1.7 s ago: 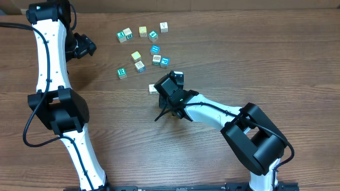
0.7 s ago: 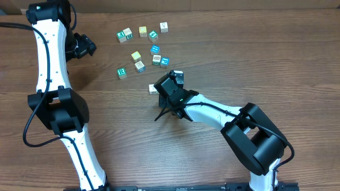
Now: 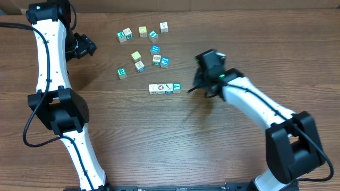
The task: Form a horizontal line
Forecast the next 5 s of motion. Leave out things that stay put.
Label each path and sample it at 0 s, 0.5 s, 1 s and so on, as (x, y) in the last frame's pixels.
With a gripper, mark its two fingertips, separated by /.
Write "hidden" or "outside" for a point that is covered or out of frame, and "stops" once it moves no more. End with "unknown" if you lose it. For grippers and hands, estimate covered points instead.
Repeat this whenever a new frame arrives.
robot's right gripper: (203, 80)/(203, 80) (215, 77)/(215, 77) (195, 81)/(195, 81) (206, 73)/(224, 76) (209, 72)/(233, 77) (209, 72)/(233, 77) (210, 71)/(233, 76) (236, 51)/(265, 60) (239, 73)/(268, 72) (238, 97)/(266, 94) (236, 108)/(262, 105)

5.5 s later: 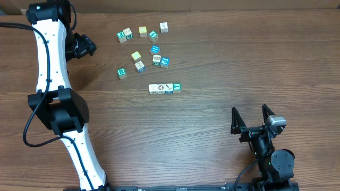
robot's left gripper: (68, 72)/(90, 56) (68, 72)/(90, 56) (69, 71)/(91, 56) (53, 55)/(81, 34) (63, 55)/(91, 38) (93, 67)/(117, 56) (96, 100)/(118, 91) (92, 124)/(114, 113) (92, 126)/(116, 118) (89, 113)/(117, 111) (91, 112)/(119, 111)

